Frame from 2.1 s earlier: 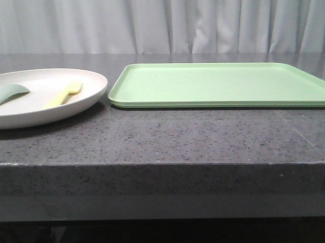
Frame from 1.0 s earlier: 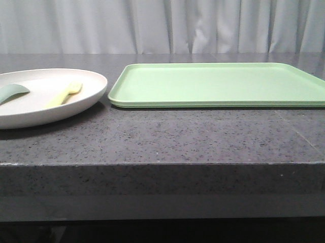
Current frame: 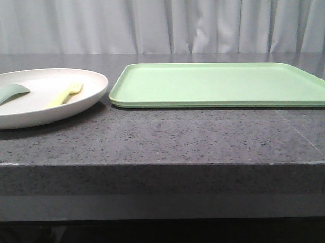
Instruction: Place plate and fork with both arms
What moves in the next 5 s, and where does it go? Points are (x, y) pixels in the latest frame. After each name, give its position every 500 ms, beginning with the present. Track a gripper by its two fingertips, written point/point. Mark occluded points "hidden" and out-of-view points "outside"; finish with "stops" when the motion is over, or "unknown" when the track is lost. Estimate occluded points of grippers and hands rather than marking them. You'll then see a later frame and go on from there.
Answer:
pale pink plate: (37, 98) (37, 98) (37, 98) (37, 98) (37, 98) (37, 98) (35, 98) (29, 96) (37, 77) (80, 50) (171, 52)
yellow fork: (63, 95) (63, 95) (63, 95) (63, 95) (63, 95) (63, 95) (62, 94) (56, 93) (65, 78) (110, 51) (197, 55)
grey-green spoon: (6, 95) (6, 95) (6, 95) (6, 95) (6, 95) (6, 95) (5, 94) (1, 90) (7, 71) (50, 48) (143, 52)
robot's left gripper: outside outside outside outside outside outside outside outside outside outside (107, 50)/(109, 49)

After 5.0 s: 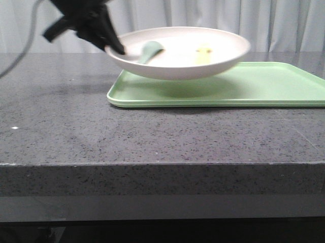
pale pink plate: (178, 53) (219, 64) (216, 76) stops
yellow fork: (204, 56) (240, 66) (236, 77) stops
grey-green spoon: (150, 53) (189, 65) (187, 74) stops
robot's left gripper: (116, 52)/(117, 51) (159, 64)/(160, 63) (157, 73)/(159, 71) (148, 59)/(163, 50) (147, 32)/(147, 32) outside outside outside outside stops
robot's right gripper: outside outside outside outside outside outside outside outside outside (296, 6)/outside (230, 53)/(262, 60)

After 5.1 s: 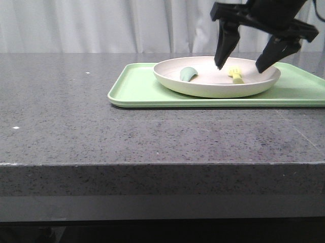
yellow fork: (237, 77) (237, 77) (235, 76) (250, 70) (278, 60) (301, 56) (300, 76) (299, 80) (298, 85) stops
robot's right gripper: (227, 58)/(259, 65) (222, 72)/(253, 78) (233, 76)/(243, 77) (233, 70)/(239, 71) (266, 38)/(272, 39) (301, 57)/(307, 58) (299, 74)/(305, 75) (297, 75)/(307, 76) (311, 38)/(315, 38) outside outside

